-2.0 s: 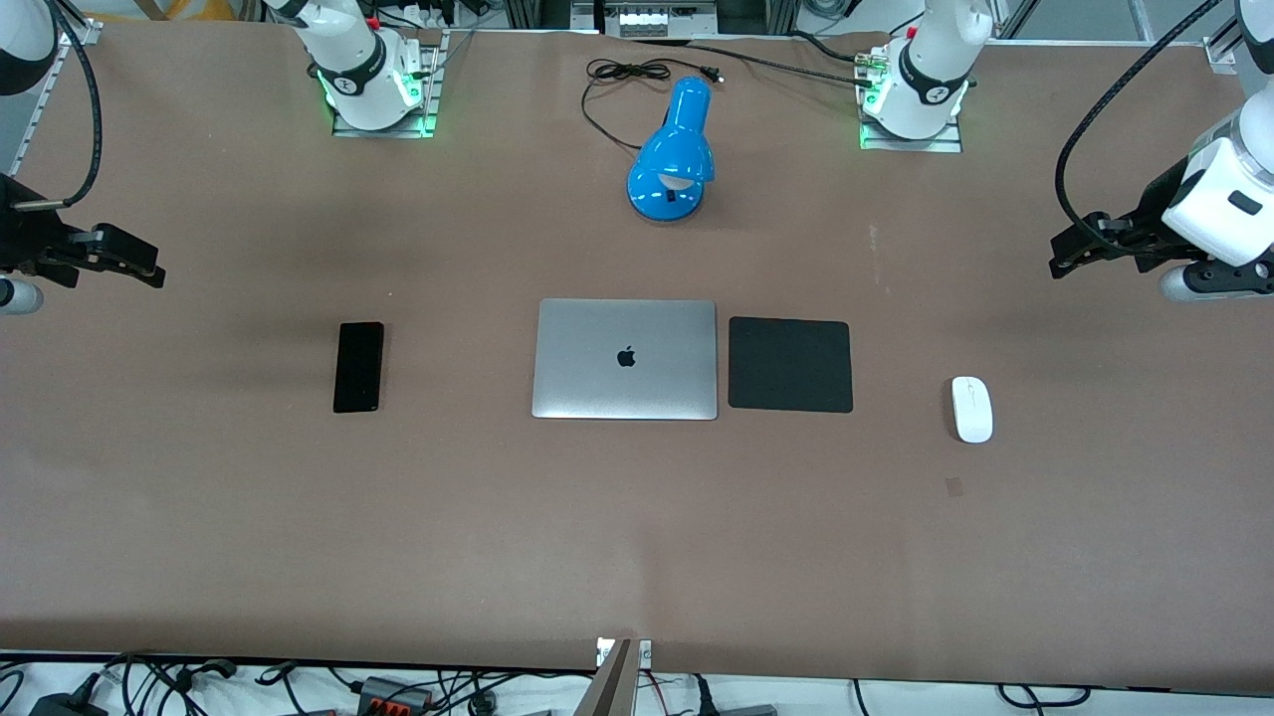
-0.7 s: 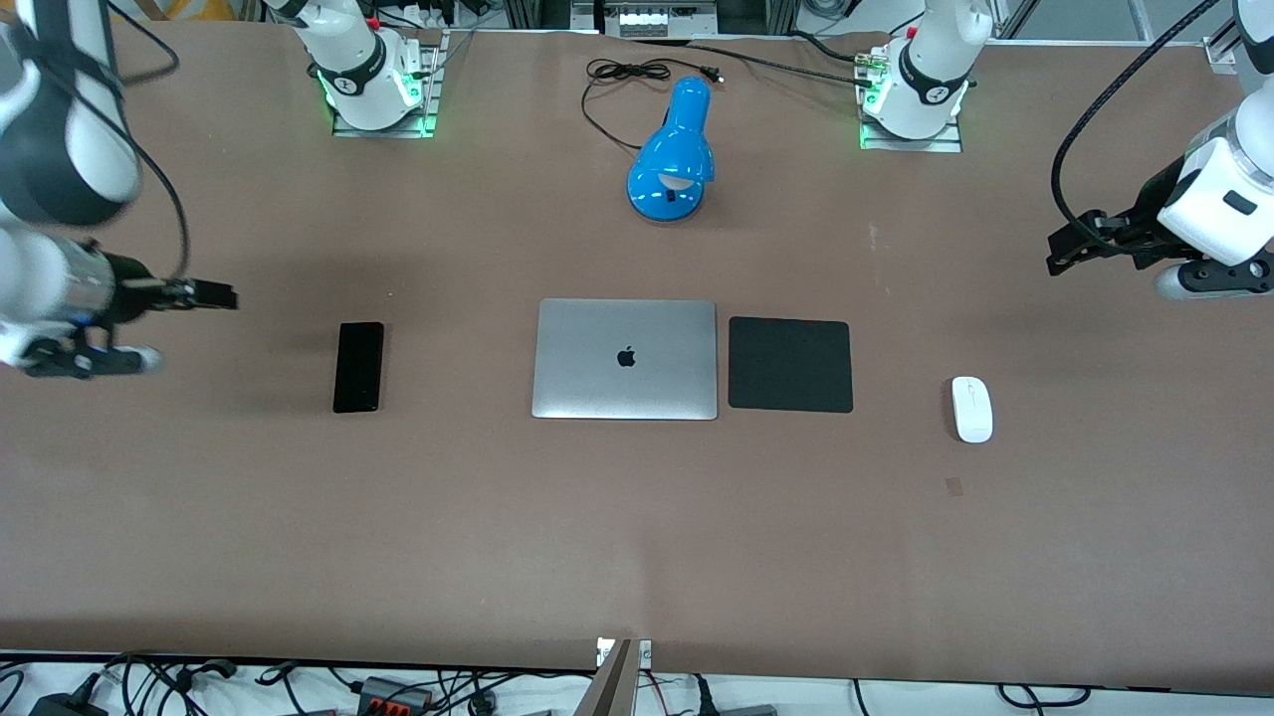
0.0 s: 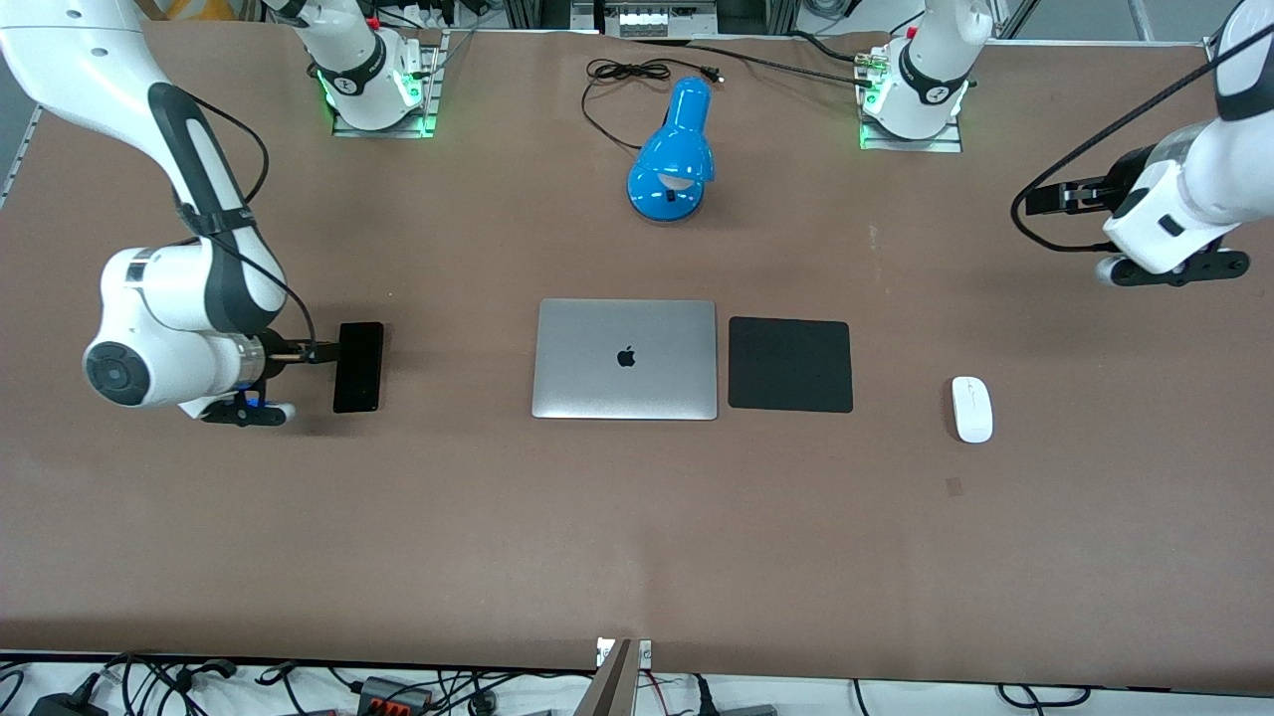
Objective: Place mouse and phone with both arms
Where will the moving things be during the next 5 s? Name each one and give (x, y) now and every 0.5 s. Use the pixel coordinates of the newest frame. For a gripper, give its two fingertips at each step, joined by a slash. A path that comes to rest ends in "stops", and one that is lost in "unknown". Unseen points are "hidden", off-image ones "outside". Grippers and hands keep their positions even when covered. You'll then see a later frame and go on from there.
white computer mouse: (971, 408) (971, 408) (971, 408) (972, 408) (975, 410) (975, 410) (966, 407) (894, 377) hidden hidden hidden
robot's left gripper: (1029, 206)/(1103, 200) (1011, 251)/(1078, 245) (985, 351)/(1042, 345) (962, 404)/(1015, 403) (954, 417)/(1005, 417) (953, 416)/(1002, 416) (955, 415)/(988, 416) (888, 383)/(923, 383) (787, 357)/(821, 353) stops
robot's right gripper: (283, 345)/(335, 347) (319, 341)/(369, 344) (324, 339)/(372, 342) (329, 337)/(377, 340) (330, 338)/(378, 341) (335, 338)/(383, 341) (336, 338)/(384, 341) (339, 338)/(386, 342) stops

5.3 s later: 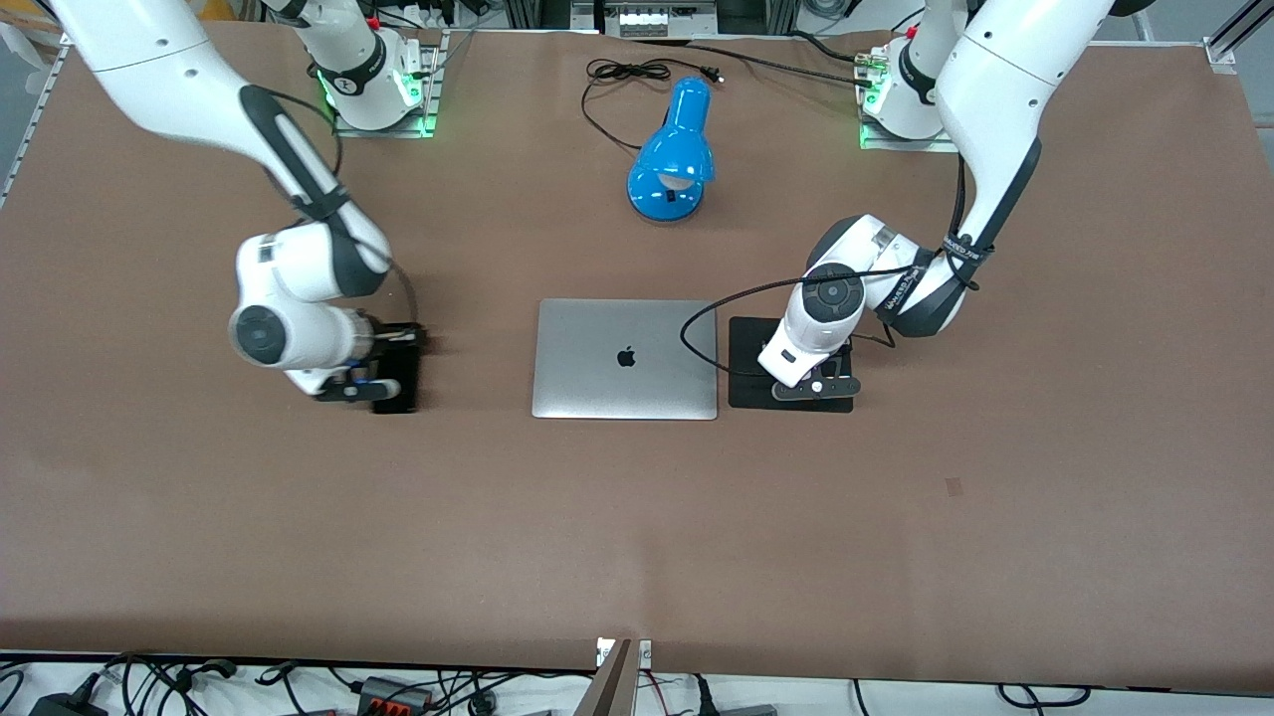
black smartphone: (396, 368) (447, 372) (472, 374) (480, 372) (485, 369) (481, 368) stops
robot's left gripper: (780, 360)/(813, 357) (776, 367)/(828, 364) (800, 381)/(855, 375) (878, 356)/(946, 354) (1005, 310)/(1092, 308) (1025, 277)/(1115, 272) (1014, 271)/(1095, 267) (1051, 275)/(1124, 268) (1064, 248)/(1139, 243) (1058, 250)/(1135, 245) (1066, 269)/(1144, 265)
robot's right gripper: (384, 340)/(422, 339) (447, 343)/(487, 339) (460, 347)/(498, 347) (468, 343)/(507, 342) (470, 340)/(509, 339) (466, 339)/(505, 339) (409, 344)/(461, 351) (278, 309)/(339, 326) (115, 269)/(178, 274) (132, 250)/(199, 270) (123, 244)/(198, 253)

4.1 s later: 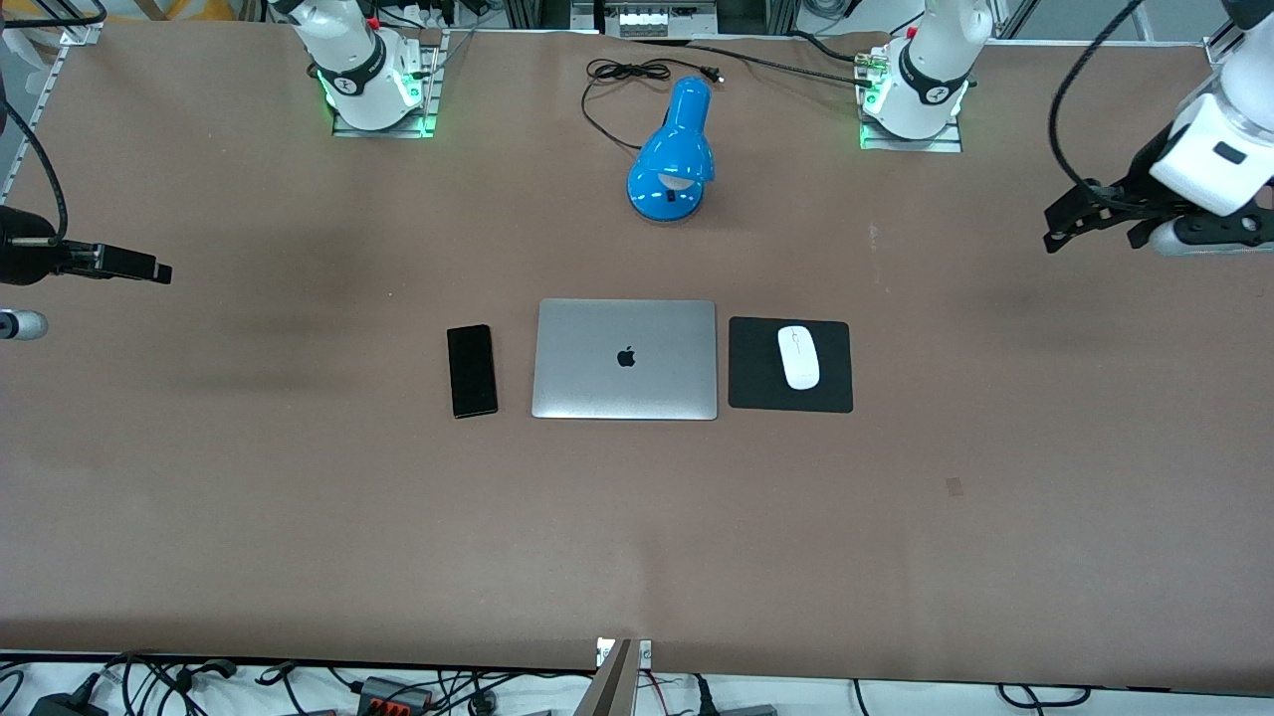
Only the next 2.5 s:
robot's left gripper: (1049, 247)/(1125, 243) (1064, 253)/(1141, 249) (1067, 275)/(1145, 270) (1062, 272)/(1139, 268) stops
robot's right gripper: (106, 272)/(168, 276) (152, 234)/(220, 257) (116, 253)/(191, 260) (118, 267)/(194, 271) (104, 265)/(181, 272) (102, 268)/(178, 275)

